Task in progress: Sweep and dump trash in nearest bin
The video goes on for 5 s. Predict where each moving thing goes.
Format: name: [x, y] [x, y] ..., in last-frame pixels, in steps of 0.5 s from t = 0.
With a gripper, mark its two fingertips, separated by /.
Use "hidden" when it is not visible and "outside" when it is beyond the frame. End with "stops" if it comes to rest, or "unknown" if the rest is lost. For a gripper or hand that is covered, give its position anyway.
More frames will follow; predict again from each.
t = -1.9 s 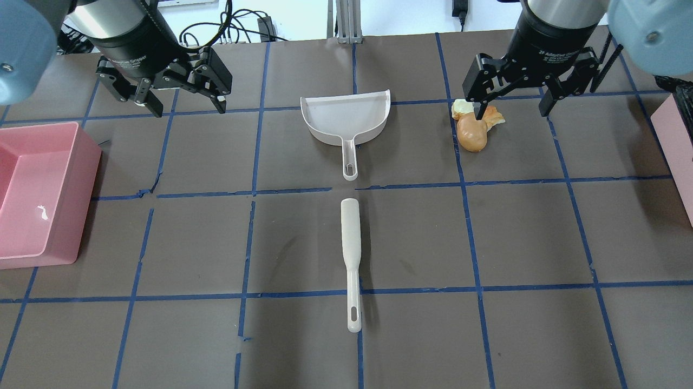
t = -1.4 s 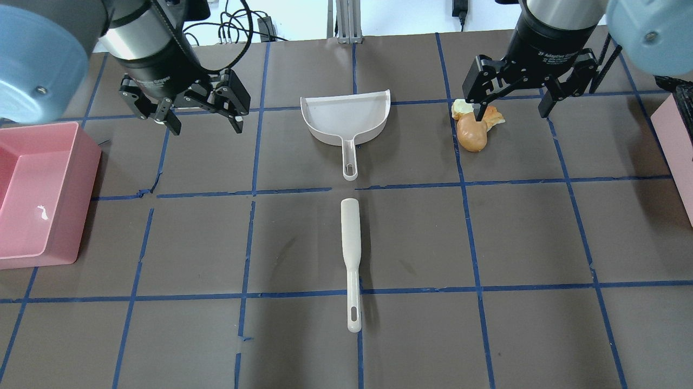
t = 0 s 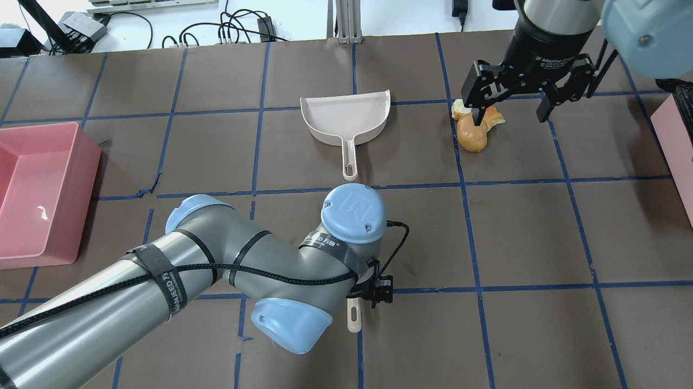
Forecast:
white hand brush: [352, 263] [352, 263] [352, 262] [353, 261] [347, 254] [320, 234] [267, 168] [222, 135] [218, 125] [215, 98] [217, 77]
robot's left gripper: [326, 297]/[371, 301] [338, 302]/[378, 306] [344, 304]/[372, 306] [354, 303]/[364, 304] [348, 298]/[359, 299] [317, 282]/[329, 282] [261, 221]/[274, 220] [196, 186]/[209, 187] [191, 181]/[203, 182] [193, 153]/[205, 154] [191, 127]/[204, 128]
robot's right gripper: [477, 122]/[536, 119] [477, 123]/[536, 120] [477, 123]/[536, 120] [477, 123]/[535, 120] [476, 124]/[534, 121] [472, 125]/[530, 123] [442, 126]/[496, 123] [384, 129]/[431, 126] [344, 146]/[386, 142] [330, 162]/[369, 158] [333, 170]/[369, 168]

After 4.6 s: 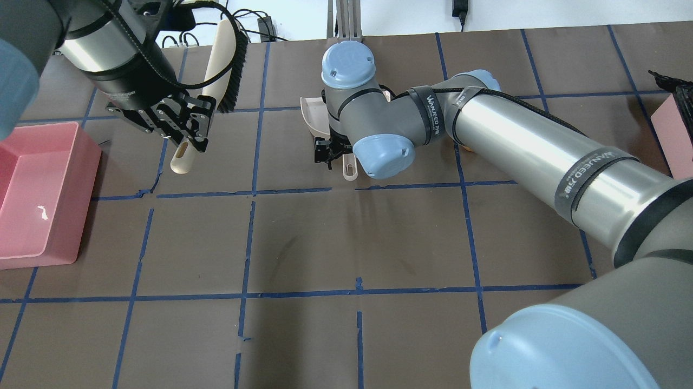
white hand brush: [214, 89] [218, 76] [220, 79] [220, 82] [216, 86] [213, 92] [214, 106] [219, 110] [228, 114] [279, 111] [339, 111]
white dustpan: [346, 124] [346, 124] [346, 124] [346, 124] [345, 124] [345, 114] [366, 103] [426, 91] [487, 82] [546, 94] [585, 106]
robot's left gripper: [191, 145]/[203, 146] [194, 129]/[206, 130] [198, 135]/[210, 136] [195, 133]/[208, 134] [191, 138]/[203, 139] [183, 144]/[196, 145] [184, 157]/[197, 159] [187, 160]/[200, 161] [206, 163]/[219, 164] [253, 152]/[265, 152] [328, 150]/[339, 151]
robot's right gripper: [331, 167]/[369, 162] [333, 170]/[369, 168] [333, 171]/[367, 169] [337, 171]/[364, 169] [344, 170]/[358, 169] [349, 160]/[363, 158] [391, 142]/[404, 139] [456, 121]/[469, 114] [562, 108]/[570, 97] [651, 99]/[653, 86] [688, 92]/[684, 79]

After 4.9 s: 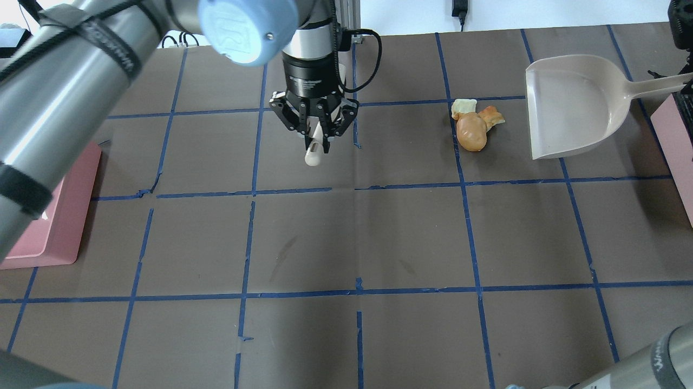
white hand brush: [329, 109] [385, 122] [412, 130] [426, 138] [433, 144] [443, 150] [453, 155] [458, 156] [461, 152] [462, 151] [480, 143]
white dustpan: [585, 105] [587, 115] [574, 117] [556, 124] [552, 125] [549, 125] [546, 124] stops
robot's left gripper: [315, 148]/[326, 149] [376, 163]/[386, 164] [411, 170]/[420, 170] [435, 170]/[443, 169] [450, 177]/[458, 174] [460, 184]/[468, 182] [470, 188]/[478, 186] [475, 186]/[483, 184] [475, 183]/[484, 182] [475, 182]/[483, 180] [481, 177]/[489, 177]
robot's right gripper: [686, 93]/[683, 80] [682, 99]/[677, 87] [662, 108]/[658, 97] [638, 113]/[634, 102] [630, 114]/[626, 103] stops

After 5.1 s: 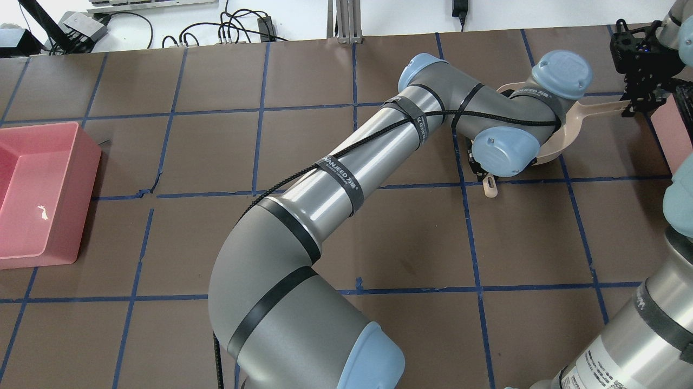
white hand brush: [482, 143] [511, 147] [533, 153] [535, 141] [497, 121] [461, 129] [464, 139] [496, 143] [516, 146] [513, 146] [484, 150]
golden bread piece: hidden hidden [525, 112] hidden [527, 117] [526, 118] [524, 119] hidden [554, 117] stops
robot's left gripper: [482, 177]/[490, 177] [494, 178]/[503, 181] [505, 182]/[514, 186] [521, 171]/[530, 176] [493, 152]/[503, 153] [465, 165]/[475, 164] [470, 182]/[479, 181] [485, 180]/[495, 181] [496, 182]/[505, 185] [491, 183]/[500, 187] [466, 188]/[476, 191]

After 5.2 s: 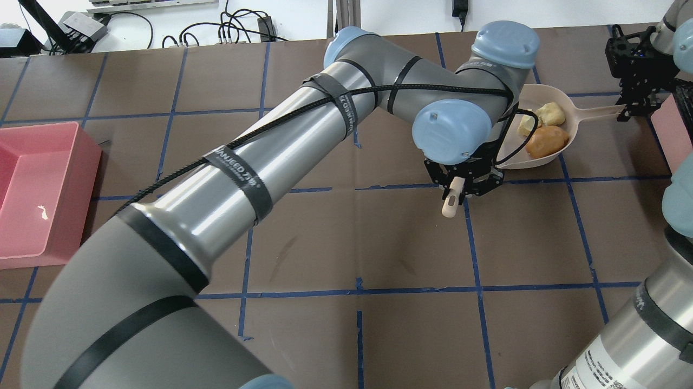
white hand brush: [470, 152] [399, 212] [361, 241] [355, 247] [360, 241] stops
white dustpan: [542, 124] [543, 119] [592, 103] [660, 94] hidden hidden hidden hidden hidden hidden hidden
brown potato-like bun: [546, 142] [547, 136] [593, 122] [662, 118] hidden hidden hidden hidden hidden hidden hidden
pale yellow food scrap: [528, 123] [530, 116] [576, 100] [649, 93] hidden hidden hidden hidden hidden hidden hidden
golden bread piece: [551, 113] [552, 109] [601, 94] [678, 88] hidden hidden hidden hidden hidden hidden hidden
robot's left gripper: [447, 198]/[457, 201] [384, 257]/[395, 259] [352, 288]/[363, 288] [351, 289]/[361, 289] [356, 280]/[366, 280] [356, 280]/[366, 280] [357, 280]/[366, 280] [346, 280]/[376, 279] [345, 273]/[378, 272] [314, 211]/[361, 209] [248, 142]/[299, 143]
robot's right gripper: [622, 121]/[619, 111] [623, 117]/[620, 107] [678, 106]/[677, 94] outside outside outside outside outside outside outside outside

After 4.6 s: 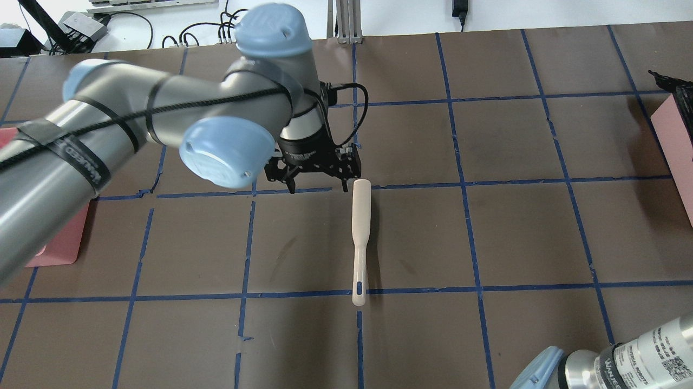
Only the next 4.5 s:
white dustpan: hidden hidden hidden [645, 46] [567, 42] [498, 54] [442, 74] [386, 94] [368, 102] [355, 109]
robot's left gripper: [297, 189]/[345, 187] [232, 137]/[284, 139] [200, 135]/[254, 137] [191, 131]/[247, 133] [189, 132]/[245, 134] [189, 131]/[245, 133] [189, 132]/[246, 134] [191, 134]/[247, 135] stops
robot's right gripper: outside outside outside outside [640, 71]/[652, 60] [547, 91]/[560, 83] [478, 112]/[492, 106] [409, 133]/[423, 129] [372, 138]/[386, 135] [359, 148]/[373, 147]

